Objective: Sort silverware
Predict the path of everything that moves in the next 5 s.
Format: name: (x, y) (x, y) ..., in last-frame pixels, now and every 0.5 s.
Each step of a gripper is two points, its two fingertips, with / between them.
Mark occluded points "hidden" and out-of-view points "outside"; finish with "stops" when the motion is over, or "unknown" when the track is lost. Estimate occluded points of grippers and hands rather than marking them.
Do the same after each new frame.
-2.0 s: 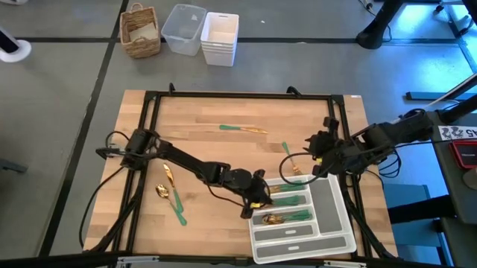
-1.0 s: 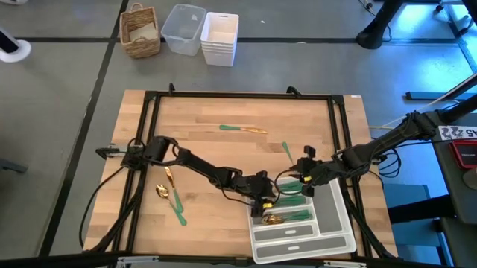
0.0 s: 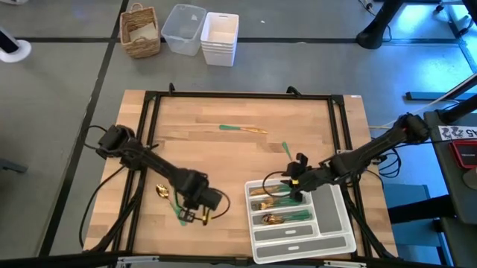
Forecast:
gold spoon with green handle: (171, 205) hidden hidden hidden hidden hidden hidden hidden (277, 214) (282, 214) (287, 214)
robot's left gripper: (197, 199)/(196, 203) (170, 200)/(170, 201) (165, 200)/(163, 202) (174, 201)/(171, 206) (168, 198)/(166, 203) (168, 202)/(168, 202) (183, 213)/(183, 213) (243, 214)/(243, 214) (272, 216)/(272, 217) stops
robot's right gripper: (281, 181)/(282, 175) (275, 187)/(277, 182) (275, 187)/(276, 182) (275, 187)/(276, 182) (275, 187)/(276, 182) (275, 187)/(276, 182) (275, 187)/(276, 182) (276, 193)/(276, 187) (288, 182)/(288, 176) stops

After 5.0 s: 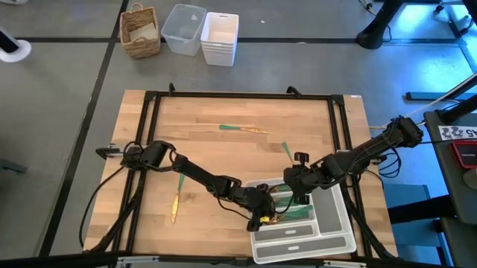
gold spoon with green handle: (287, 214) (285, 214) (275, 214) stops
robot's left gripper: (275, 215)/(274, 216) (274, 216)/(273, 220) (275, 207)/(274, 213) (249, 175)/(248, 181) (245, 143)/(245, 149) (223, 140)/(223, 146) (223, 151)/(222, 157) (224, 150)/(222, 155) (223, 157)/(222, 162) (225, 165)/(223, 171) (231, 177)/(229, 183)
robot's right gripper: (289, 182)/(289, 176) (289, 182)/(289, 176) (288, 182)/(289, 176) (281, 170)/(283, 165) (281, 169)/(283, 163) (282, 155)/(285, 151) (290, 153)/(294, 149) (290, 159)/(294, 156) (289, 158)/(293, 155) (290, 162)/(294, 159) (290, 161)/(290, 161)

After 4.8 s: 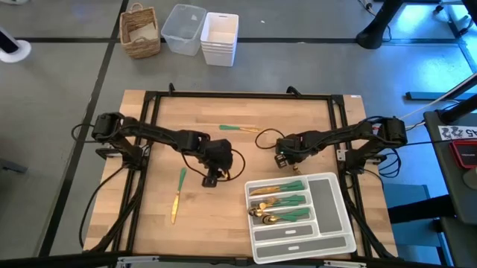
gold fork with green handle: (291, 159) (290, 156) (282, 143) (274, 130) (270, 132) (265, 139) (263, 155) (275, 183) (271, 191) (266, 183) (263, 180)
robot's left gripper: (226, 171)/(224, 177) (232, 185)/(229, 191) (229, 195)/(226, 200) (227, 199)/(223, 204) (224, 198)/(220, 203) (231, 194)/(228, 200) (232, 193)/(229, 198) (236, 192)/(233, 197) (244, 192)/(241, 198) (253, 187)/(252, 193) (260, 186)/(259, 192)
robot's right gripper: (291, 161)/(293, 160) (289, 161)/(290, 161) (287, 155)/(287, 156) (272, 132)/(272, 132) (269, 136)/(270, 137) (263, 141)/(264, 142) (261, 155)/(262, 155) (273, 185)/(273, 185) (268, 195)/(268, 195) (262, 183)/(262, 183) (262, 181)/(262, 181)

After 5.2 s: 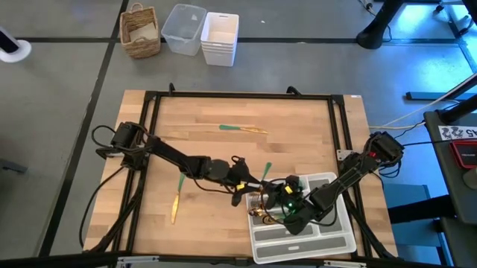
gold fork with green handle: (262, 180) (262, 181) (261, 183) (260, 185) (265, 188) (275, 194) (278, 198) stops
robot's left gripper: (260, 184)/(260, 190) (261, 184)/(260, 190) (260, 187)/(260, 187) (260, 187)/(260, 187) (260, 192)/(260, 192) (273, 204)/(273, 204) (275, 197)/(275, 197) (273, 201)/(273, 202) (276, 194)/(275, 198) (248, 202)/(248, 204) (248, 205)/(248, 206)
robot's right gripper: (262, 181)/(262, 181) (260, 182)/(260, 182) (260, 182)/(260, 182) (259, 184)/(260, 183) (275, 180)/(277, 177) (292, 165)/(294, 160) (294, 166)/(296, 161) (294, 166)/(296, 161) (294, 167)/(296, 162) stops

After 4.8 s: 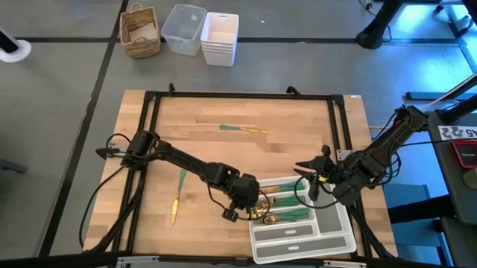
gold knife with green handle: (178, 196) (178, 196) (178, 196) (178, 196) (178, 196) (178, 196) (178, 196) (178, 196) (179, 196) (196, 203) (198, 206)
robot's left gripper: (249, 205)/(248, 206) (253, 209)/(253, 209) (259, 218)/(259, 218) (256, 203)/(256, 203) (209, 186)/(209, 186) (183, 195)/(183, 195) (172, 189)/(177, 192) (175, 190)/(178, 192) (181, 193)/(183, 195) (196, 202)/(197, 204) (196, 200)/(200, 204)

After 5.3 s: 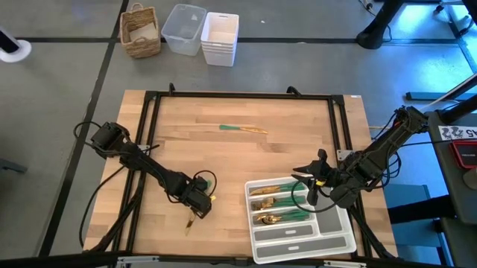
gold knife with green handle: (198, 208) (202, 208) (202, 208) (203, 208) (192, 204) (189, 203) (189, 203) (189, 203) (212, 194) (240, 182) (268, 170)
robot's left gripper: (197, 201)/(200, 205) (199, 201)/(203, 205) (202, 200)/(207, 203) (202, 202)/(207, 204) (192, 199)/(193, 200) (193, 199)/(195, 201) (191, 198)/(192, 199) (193, 199)/(194, 199) (211, 193)/(212, 194) (246, 175)/(246, 176) (270, 169)/(270, 170)
robot's right gripper: (292, 175)/(293, 170) (292, 176)/(293, 171) (292, 176)/(293, 171) (292, 176)/(293, 171) (292, 176)/(293, 171) (292, 176)/(293, 171) (302, 167)/(303, 162) (308, 156)/(310, 152) (304, 162)/(306, 159) stops

